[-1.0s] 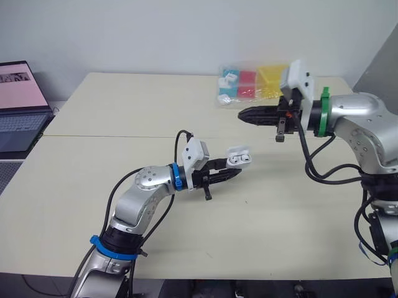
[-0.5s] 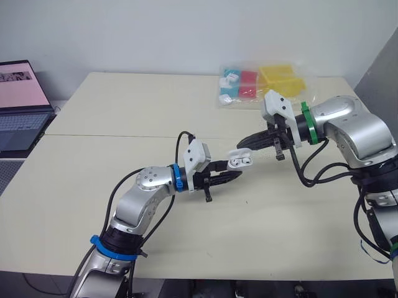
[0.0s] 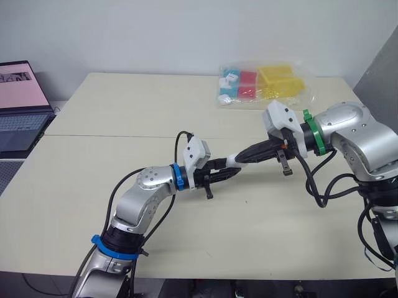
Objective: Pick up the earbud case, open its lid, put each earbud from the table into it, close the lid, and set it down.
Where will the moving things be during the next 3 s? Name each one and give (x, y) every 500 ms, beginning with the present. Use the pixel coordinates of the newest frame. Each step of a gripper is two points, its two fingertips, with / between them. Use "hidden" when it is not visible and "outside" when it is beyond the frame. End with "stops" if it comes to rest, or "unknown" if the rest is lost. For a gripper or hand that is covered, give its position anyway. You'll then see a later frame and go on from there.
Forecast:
white earbud case: (237, 161) (236, 169) (237, 178) (236, 182) (230, 178) stops
left gripper: (239, 161)/(241, 169) (238, 170)/(240, 176) (239, 180)/(240, 185) (241, 186)/(244, 191) (223, 179)/(231, 188) (182, 168)/(193, 186) (157, 161)/(170, 185)
right gripper: (235, 158)/(236, 161) (247, 160)/(248, 162) (258, 167)/(259, 169) (263, 176)/(264, 178) (264, 172)/(265, 181) (268, 164)/(268, 188) (271, 160)/(271, 192)

